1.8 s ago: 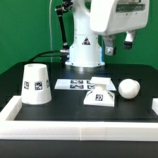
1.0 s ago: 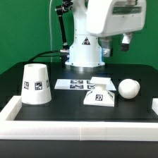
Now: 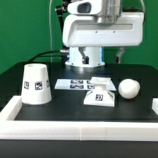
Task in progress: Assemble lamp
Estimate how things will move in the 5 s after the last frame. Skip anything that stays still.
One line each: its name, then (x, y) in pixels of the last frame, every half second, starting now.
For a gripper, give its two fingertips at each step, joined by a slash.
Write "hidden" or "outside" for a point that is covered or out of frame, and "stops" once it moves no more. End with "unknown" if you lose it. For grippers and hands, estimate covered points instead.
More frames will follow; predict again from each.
white lamp base: (99, 93) (99, 93) (99, 93) (99, 93) (100, 93) (101, 93) (106, 98) (112, 104) (128, 108) (143, 113) (146, 112)
gripper: (88, 63)/(114, 63) (88, 65)/(115, 66) (90, 72)/(115, 73) (90, 79)/(115, 80) (91, 81)/(114, 81) (93, 81)/(112, 81) (93, 82)/(113, 82) (102, 91)/(124, 90) (122, 97)/(144, 95) (138, 101)/outside (136, 102)/outside

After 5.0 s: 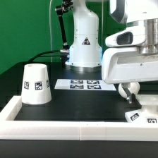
gripper: (136, 102)/outside (127, 82)/(157, 80) (112, 71)/(138, 71) (112, 72)/(138, 72) (112, 75)/(136, 76) (112, 76)/(135, 77) (114, 76)/(136, 77) (114, 77)/(137, 77) (116, 78)/(139, 79) (117, 85)/(140, 87) (116, 90)/(138, 93)

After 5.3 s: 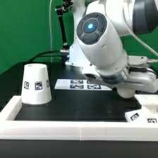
white lamp bulb: (127, 88) (125, 85) (123, 76) (120, 72) (117, 69) (118, 74) (120, 69) (122, 67) (133, 64) (143, 61) (147, 63)
gripper: (118, 90)/(137, 93) (118, 89)/(137, 91) (113, 76)/(133, 77) (112, 79)/(132, 79) (106, 71)/(128, 70) (107, 73)/(130, 72) (108, 69)/(133, 66) (112, 63)/(138, 61) (119, 58)/(145, 55) (132, 56)/outside (135, 57)/outside

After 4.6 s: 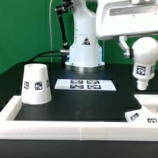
white lamp bulb: (145, 60) (147, 64) (149, 67) (151, 71) (151, 73) (150, 74) (150, 76) stops
gripper: (135, 56)/outside (136, 59)/outside (142, 61)/outside (141, 67)/outside (141, 73)/outside (138, 73)/outside (137, 64)/outside (137, 61)/outside (136, 63)/outside (133, 68)/outside (133, 72)/outside

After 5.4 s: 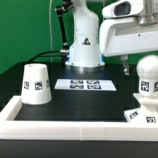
gripper: (133, 73)/outside (136, 73)/outside (137, 71)/outside (142, 70)/outside (139, 70)/outside (135, 72)/outside (136, 74)/outside (141, 76)/outside (144, 76)/outside (143, 76)/(157, 70) (139, 75)/outside

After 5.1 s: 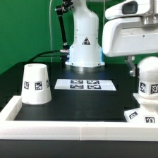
white lamp bulb: (149, 78) (149, 78) (149, 78) (150, 79) stops
gripper: (139, 75)/outside (137, 74)/outside (140, 74)/outside (136, 75)/outside (136, 78)/outside (137, 80)/outside (147, 80)/outside (148, 80)/(157, 73) (144, 79)/(155, 74) (140, 78)/outside (138, 78)/outside

